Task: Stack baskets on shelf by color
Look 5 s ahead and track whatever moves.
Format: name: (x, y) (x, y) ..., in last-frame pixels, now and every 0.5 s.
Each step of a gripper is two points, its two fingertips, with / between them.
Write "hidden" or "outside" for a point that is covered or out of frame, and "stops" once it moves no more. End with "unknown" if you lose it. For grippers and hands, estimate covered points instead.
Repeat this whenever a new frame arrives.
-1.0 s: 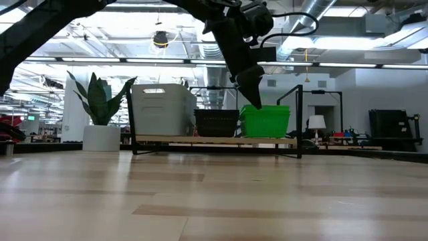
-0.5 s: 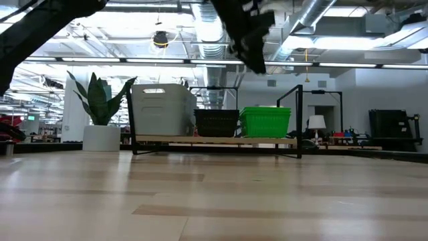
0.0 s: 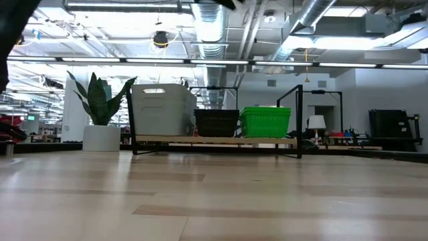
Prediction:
left gripper: (235, 9)/(243, 2) outside outside (128, 19)/(127, 1) (117, 54)/(115, 38) (114, 63)/(112, 48) stops
right gripper: outside outside outside (352, 19)/(365, 0) (341, 56)/(352, 32) (342, 56)/(356, 37) stops

